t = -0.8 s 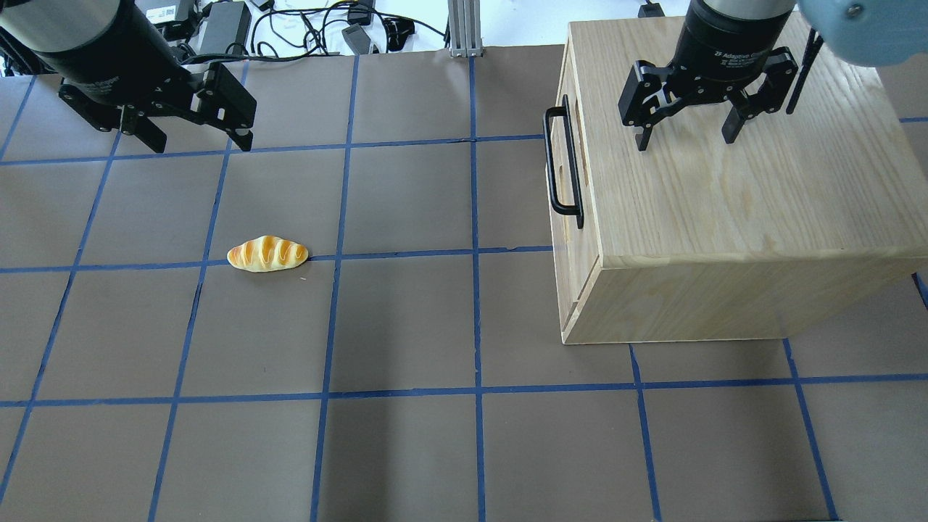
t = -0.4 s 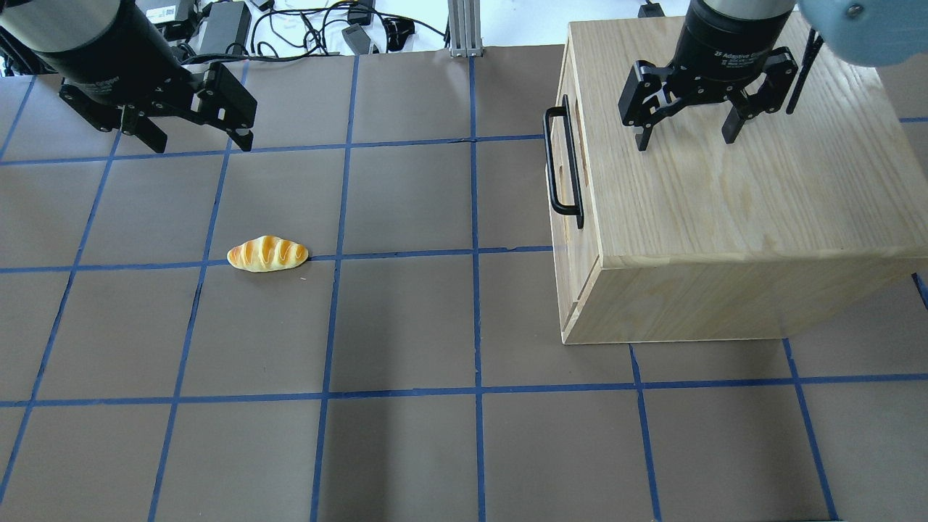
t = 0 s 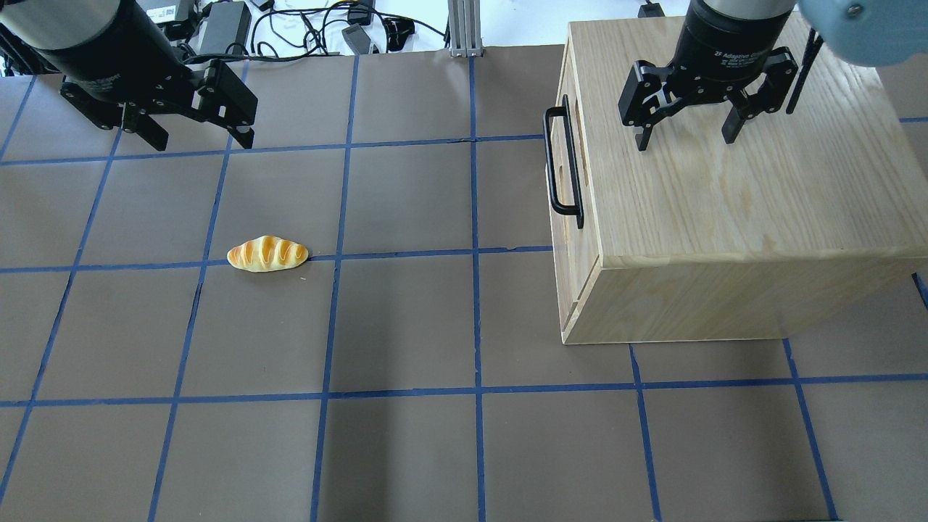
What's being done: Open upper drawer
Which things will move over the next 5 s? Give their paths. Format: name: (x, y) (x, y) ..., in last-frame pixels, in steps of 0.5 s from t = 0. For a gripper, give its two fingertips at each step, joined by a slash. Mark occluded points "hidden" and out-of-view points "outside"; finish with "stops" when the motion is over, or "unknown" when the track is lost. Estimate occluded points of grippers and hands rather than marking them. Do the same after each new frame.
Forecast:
wooden upper drawer with black handle: (705, 170) (705, 170) (705, 170) (705, 170) (705, 170) (705, 170) (705, 170) (705, 170) (703, 170) (677, 170) (646, 171)
robot's left gripper: (169, 144)/(248, 142) (209, 139)/(285, 130) (333, 134)/(403, 119) (429, 152)/(494, 132) (475, 176)/(537, 151) (497, 186)/(556, 156) (502, 186)/(561, 158) (498, 190)/(559, 168) (491, 186)/(552, 172) (472, 177)/(532, 163) (440, 175)/(499, 159)

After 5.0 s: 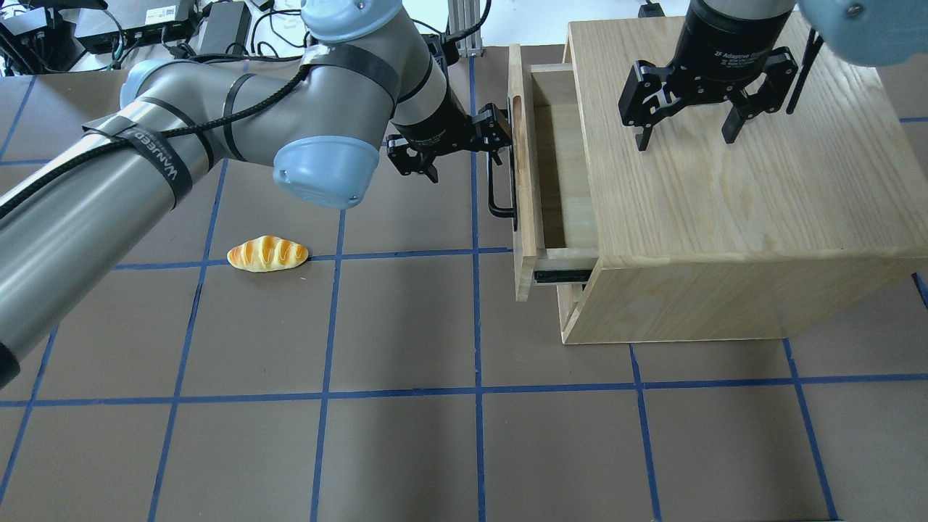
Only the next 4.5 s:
wooden upper drawer with black handle: (644, 171) (623, 172) (605, 173) (588, 173) (564, 174) (547, 174) stops
robot's left gripper: (439, 175)/(497, 159) (419, 172)/(476, 157) (399, 164)/(456, 149) (374, 165)/(430, 152) (350, 159)/(407, 147) (334, 154)/(392, 141) (264, 144)/(330, 137) (191, 147)/(271, 145) stops

